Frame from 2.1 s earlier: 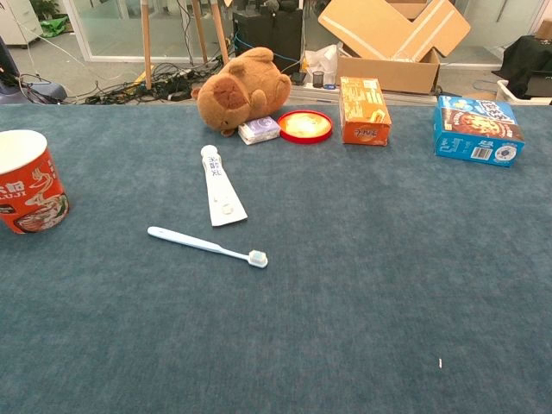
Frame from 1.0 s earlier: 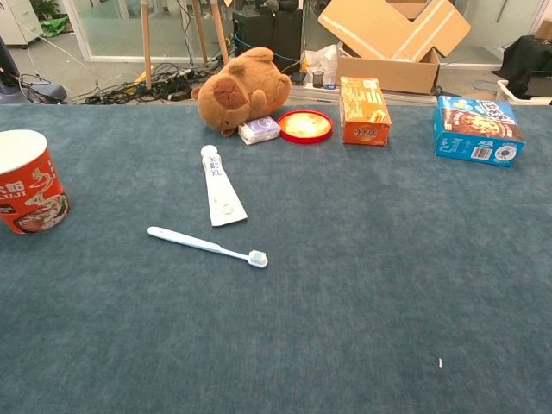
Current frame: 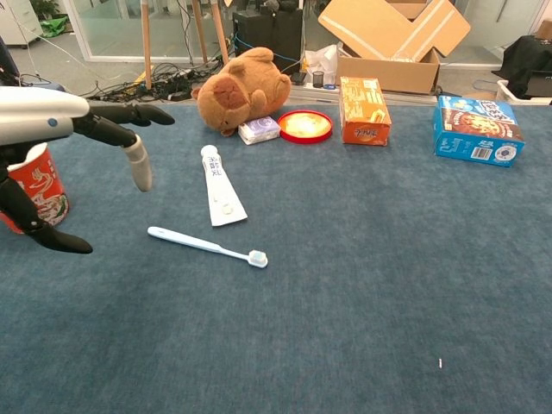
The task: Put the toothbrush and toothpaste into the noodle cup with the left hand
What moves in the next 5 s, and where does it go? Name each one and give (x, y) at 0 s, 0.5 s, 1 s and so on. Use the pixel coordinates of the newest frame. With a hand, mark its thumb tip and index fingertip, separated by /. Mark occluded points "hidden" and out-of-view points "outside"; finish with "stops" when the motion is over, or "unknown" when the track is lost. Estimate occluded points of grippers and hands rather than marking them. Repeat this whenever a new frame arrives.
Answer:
left robot hand: (91, 250)/(146, 189) (106, 251)/(156, 195) (120, 257)/(163, 208) (149, 251)/(184, 207) (177, 259)/(207, 218) (196, 257)/(220, 224) (205, 253)/(223, 229) (204, 256)/(219, 233) (203, 257)/(214, 237) (204, 253)/(211, 239) (203, 248)/(209, 241)

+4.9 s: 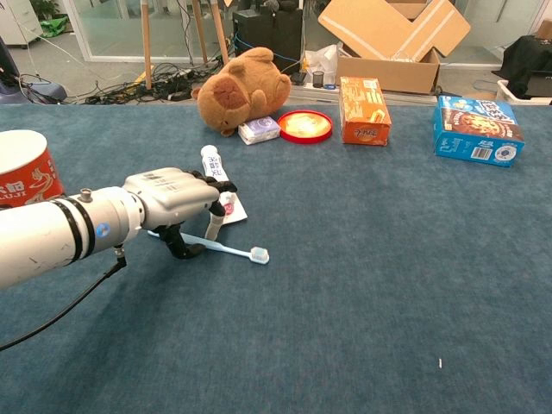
light blue toothbrush: (210, 245) (209, 245) (209, 245) (208, 244) (205, 237) (203, 210) (197, 170) (149, 113) (107, 89) (85, 85) (66, 88)
left robot hand: (204, 248)/(210, 241) (201, 249)/(207, 241) (201, 249)/(206, 241) (200, 249)/(205, 241) (198, 244)/(203, 234) (195, 219)/(199, 208) (189, 181)/(193, 168) (143, 123)/(147, 111) (102, 99)/(106, 88) (81, 96)/(84, 84) (63, 98)/(66, 87)

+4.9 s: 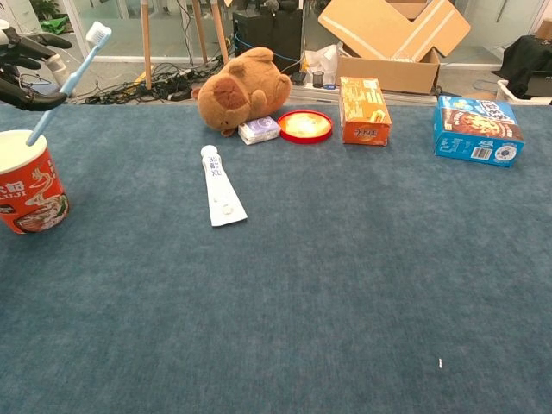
light blue toothbrush: (68, 86) (56, 95) (46, 105) (39, 117) (31, 154) (29, 163) stops
left robot hand: (66, 97)/(68, 85) (53, 105)/(56, 95) (43, 115)/(46, 105) (36, 126)/(39, 116) (30, 127)/(47, 108) (32, 111)/(56, 73) (71, 122)/(102, 55) (112, 145)/(149, 63) (132, 167)/(174, 93) (144, 179)/(189, 111) (158, 182)/(203, 119)

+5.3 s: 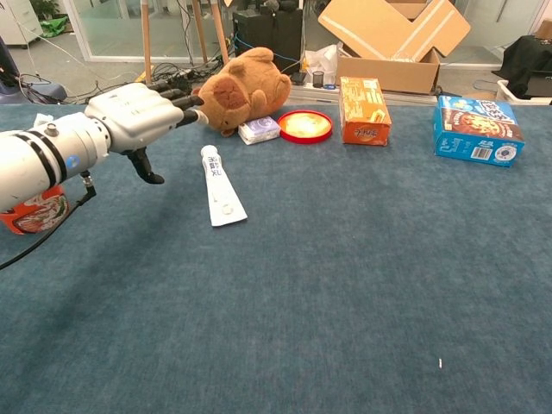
white toothpaste tube: (221, 190) (221, 190) (221, 190) (221, 190) (221, 190) (223, 190) (228, 189) (233, 188) stops
left robot hand: (163, 181)/(207, 122) (171, 189)/(216, 130) (179, 195)/(227, 135) (185, 199)/(234, 140) (194, 203)/(244, 144) (208, 206)/(260, 150) (221, 208)/(276, 150) (234, 207)/(291, 149) (243, 202)/(297, 142) (245, 200)/(293, 144) (247, 199)/(287, 148)

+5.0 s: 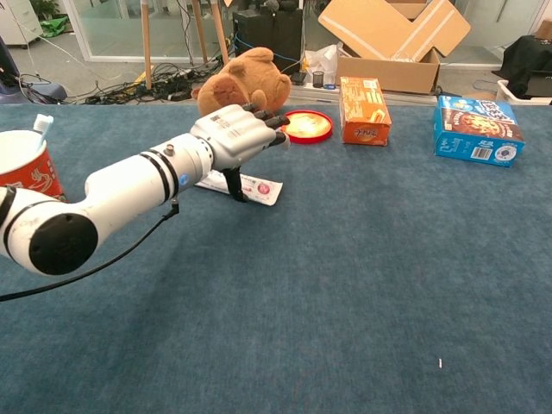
white toothpaste tube: (235, 185) (235, 185) (235, 185) (235, 185) (233, 185) (233, 182) (231, 175) (221, 160) (208, 140) (199, 118) (171, 85)
left robot hand: (247, 199)/(287, 148) (231, 204)/(269, 162) (231, 201)/(262, 167) (233, 195)/(252, 174) (229, 195)/(243, 177) (232, 193)/(244, 174) (233, 186)/(244, 166) (224, 168)/(231, 149) (209, 145)/(213, 127) (197, 120)/(200, 103) (167, 84)/(170, 68)

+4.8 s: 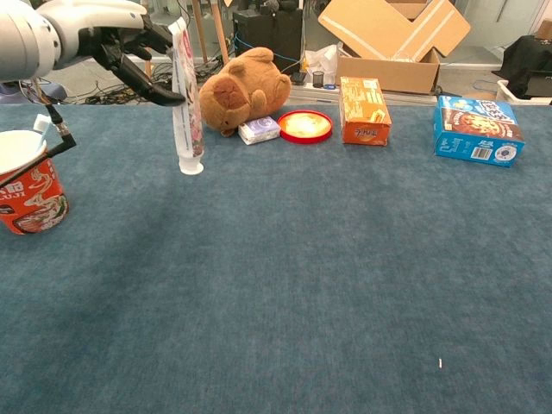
white toothpaste tube: (186, 98) (149, 65) (86, 42) (36, 50) (7, 53) (0, 61) (0, 78) (0, 95) (0, 103) (0, 139) (0, 153)
left robot hand: (184, 100)/(186, 84) (142, 59)/(147, 46) (78, 28)/(83, 16) (28, 37)/(32, 23) (1, 38)/(6, 24) outside outside outside outside outside outside

